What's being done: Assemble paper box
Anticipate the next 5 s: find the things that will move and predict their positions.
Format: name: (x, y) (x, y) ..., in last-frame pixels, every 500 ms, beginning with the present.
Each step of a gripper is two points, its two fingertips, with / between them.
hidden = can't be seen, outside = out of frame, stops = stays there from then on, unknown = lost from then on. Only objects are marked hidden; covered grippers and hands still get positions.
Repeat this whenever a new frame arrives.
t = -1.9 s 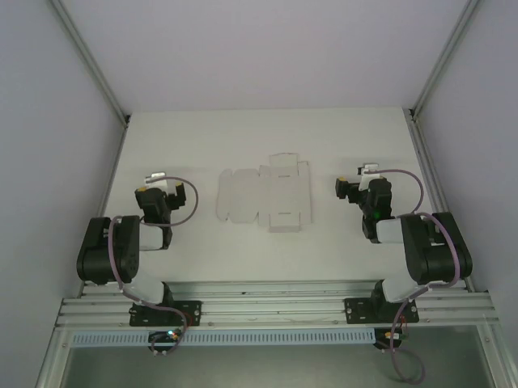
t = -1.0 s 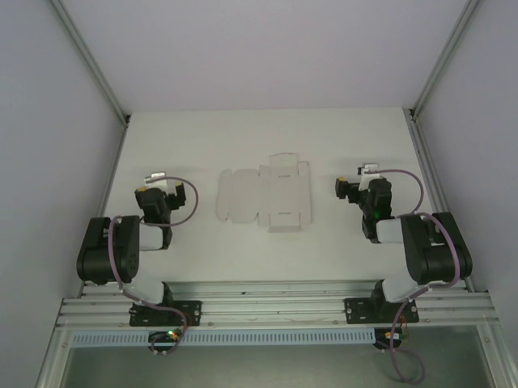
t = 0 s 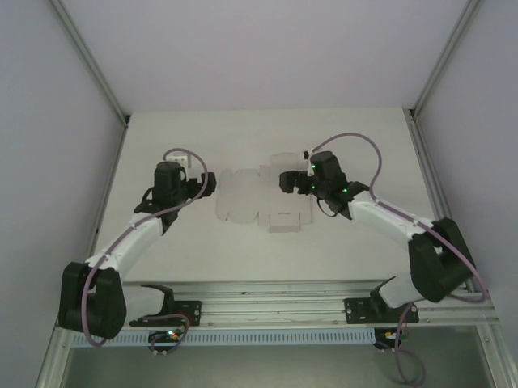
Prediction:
white paper box: (267, 194) (267, 194) (268, 193) (268, 191) (266, 187) (274, 165) (280, 157) (282, 168) (284, 178) (271, 190) (265, 208)
robot's left gripper: (182, 176)/(210, 173) (206, 187)/(230, 184) (217, 193)/(239, 189) (229, 189)/(246, 183) (240, 183)/(241, 183) (244, 154)/(244, 154) (245, 147)/(246, 147) (242, 148)/(242, 148) (198, 168)/(224, 168) (181, 185)/(209, 181) (188, 183)/(214, 178)
robot's right gripper: (284, 175)/(310, 174) (282, 195)/(307, 196) (284, 192)/(308, 194) (284, 190)/(308, 193) (287, 191)/(310, 194) (314, 169)/(337, 173) (323, 165)/(334, 166) (325, 165)/(325, 165) (317, 179)/(317, 179) (304, 173)/(304, 173) (280, 178)/(280, 178)

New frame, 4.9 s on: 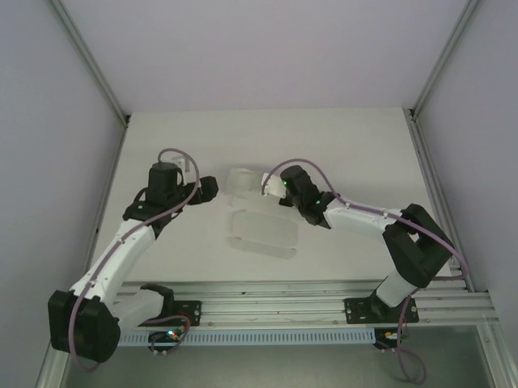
white paper box: (266, 209) (261, 206) (259, 204) (257, 202) (254, 200) (253, 201) (251, 198) (251, 198) (252, 205) stops
robot's left gripper: (185, 185)/(212, 180) (207, 169)/(233, 167) (219, 170)/(245, 171) (224, 165)/(253, 164) (201, 171)/(229, 170) (186, 189)/(209, 181) (204, 180)/(224, 175) (222, 180)/(243, 182) (218, 183)/(242, 187) (216, 183)/(228, 184) (220, 176)/(227, 177)

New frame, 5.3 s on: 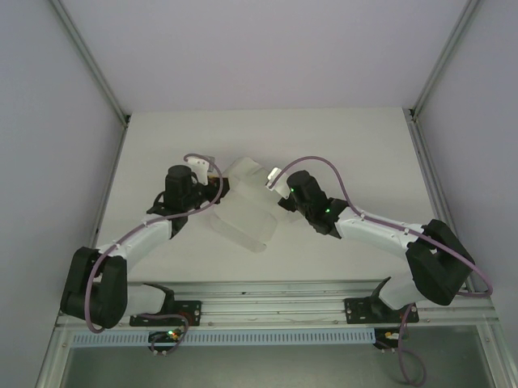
white paper box: (253, 204) (254, 205) (257, 206) (259, 208) (261, 212) (262, 208) (265, 210) (266, 214) stops
robot's left gripper: (224, 176)/(229, 177) (228, 178)/(228, 178) (245, 189)/(245, 189) (249, 190)/(253, 192) (204, 182)/(232, 189) (173, 192)/(199, 184) (193, 187)/(216, 181) (198, 185)/(221, 180) (209, 185)/(228, 182) (228, 193)/(241, 194) (220, 196)/(234, 197)
robot's right gripper: (284, 179)/(284, 179) (284, 180)/(284, 180) (283, 181)/(283, 181) (284, 182)/(284, 182) (280, 181)/(280, 181) (269, 179)/(269, 179) (266, 184)/(266, 184) (269, 187)/(269, 187) stops

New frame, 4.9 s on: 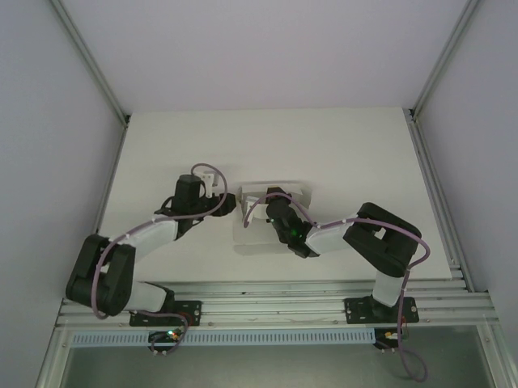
robot's left gripper: (221, 196)/(235, 196) (234, 204)/(243, 207) (244, 201)/(251, 203) (246, 195)/(247, 196) (249, 197)/(250, 197) (252, 199)/(254, 200) (251, 198)/(254, 200) (255, 192)/(255, 192) (252, 191)/(255, 192) (243, 194)/(252, 198) (246, 191)/(247, 191)
robot's right gripper: (271, 187)/(271, 187) (271, 187)/(271, 187) (272, 187)/(272, 187) (272, 193)/(275, 186) (278, 184)/(299, 167) (268, 178)/(286, 167) (262, 192)/(277, 182) (261, 192)/(276, 182) (262, 192)/(277, 184) (265, 193)/(282, 185) (273, 185)/(300, 176)

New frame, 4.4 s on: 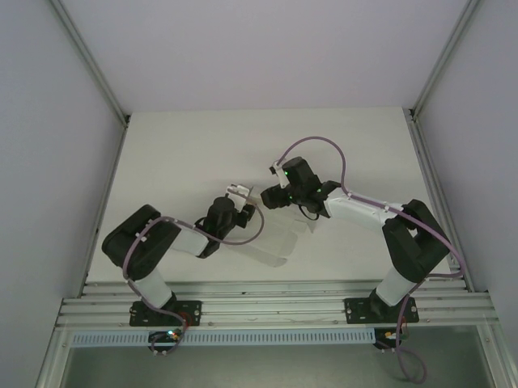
white paper box: (266, 226) (264, 220) (262, 214) (260, 208) (261, 207) (261, 205) (261, 205) stops
robot's left gripper: (241, 194)/(253, 199) (247, 191)/(248, 191) (242, 184)/(243, 184) (243, 183)/(244, 183) (240, 183)/(241, 183) (239, 180)/(240, 180) (239, 179)/(239, 179) (240, 180)/(240, 180) (240, 179)/(240, 179) (235, 177)/(235, 177) (235, 178)/(236, 178)
robot's right gripper: (265, 193)/(281, 185) (267, 189)/(292, 179) (296, 192)/(325, 185) (287, 188)/(315, 182) (296, 189)/(324, 184) (306, 202)/(335, 200) (301, 199)/(329, 196) (286, 191)/(314, 183) (285, 190)/(314, 180) (294, 195)/(322, 185) (331, 183)/(359, 186)

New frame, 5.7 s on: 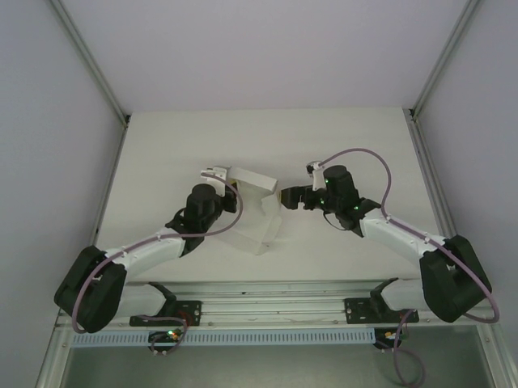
white paper box: (249, 209) (251, 206) (253, 205) (255, 202) (263, 196) (261, 192) (256, 188) (251, 197) (246, 220) (249, 226) (257, 218)
robot's left gripper: (234, 179)/(235, 180) (230, 178)/(231, 178) (230, 178)/(231, 178) (231, 178)/(232, 178) (232, 181)/(232, 181) (234, 177)/(234, 177) (228, 176)/(228, 176) (227, 171)/(228, 171) (253, 186)/(253, 186) (258, 208)/(258, 208) (264, 205)/(264, 205)
robot's right gripper: (281, 192)/(303, 187) (282, 187)/(307, 183) (293, 195)/(314, 185) (274, 192)/(289, 180) (280, 171)/(283, 170) (290, 168)/(291, 168) (272, 174)/(295, 171) (291, 175)/(319, 169) (339, 188)/(369, 195) (347, 196)/(376, 204) (352, 196)/(381, 206)

